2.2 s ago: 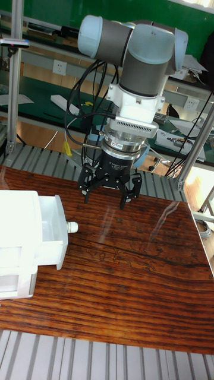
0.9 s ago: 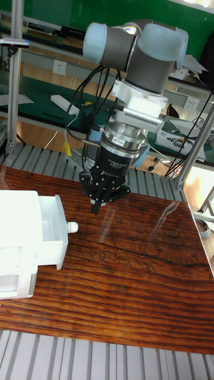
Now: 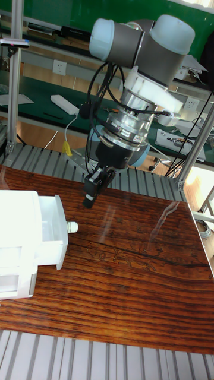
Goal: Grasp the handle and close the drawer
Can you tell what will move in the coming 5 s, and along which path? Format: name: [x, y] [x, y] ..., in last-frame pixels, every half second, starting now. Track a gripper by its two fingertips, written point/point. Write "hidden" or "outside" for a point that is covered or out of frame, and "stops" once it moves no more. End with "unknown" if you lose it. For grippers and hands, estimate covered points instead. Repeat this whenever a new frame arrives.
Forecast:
black two-finger gripper: [87, 207]/[89, 206] [82, 208]/[82, 206] [83, 211]/[79, 205] [87, 216]/[78, 204] [82, 221]/[74, 207] [77, 225]/[70, 211] [76, 229]/[70, 215] [75, 233]/[69, 219] [74, 237]/[69, 222] [74, 238]/[69, 225] [73, 238]/[70, 228]

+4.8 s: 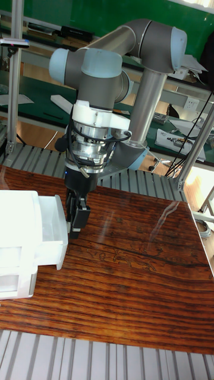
white plastic drawer with knob: [39, 231] [39, 231] [38, 232] [38, 232] [38, 232] [38, 233] [38, 233] [37, 233] [35, 232] [34, 231] [33, 230]
black two-finger gripper: [74, 238]/[70, 227] [73, 238]/[70, 229] [72, 238]/[70, 230] [72, 238]/[70, 231] [72, 238]/[70, 231] [72, 237]/[70, 231] [72, 238]/[70, 231] [70, 237]/[68, 231] [69, 237]/[67, 230] [68, 236]/[66, 229] [66, 234]/[64, 228]

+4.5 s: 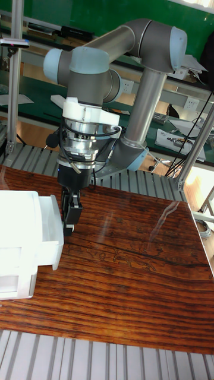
white plastic drawer with knob: [34, 231] [33, 230] [32, 229] [28, 228] [24, 227] [22, 228] [19, 228] stops
black two-finger gripper: [68, 236]/[66, 229] [66, 234]/[64, 228] [64, 233]/[62, 227] [59, 231]/[58, 225] [56, 230]/[54, 223] [53, 231]/[51, 222] [51, 232]/[48, 220] [59, 231]/[57, 220] [69, 230]/[69, 220] [73, 225]/[75, 219] [78, 219]/[80, 217]

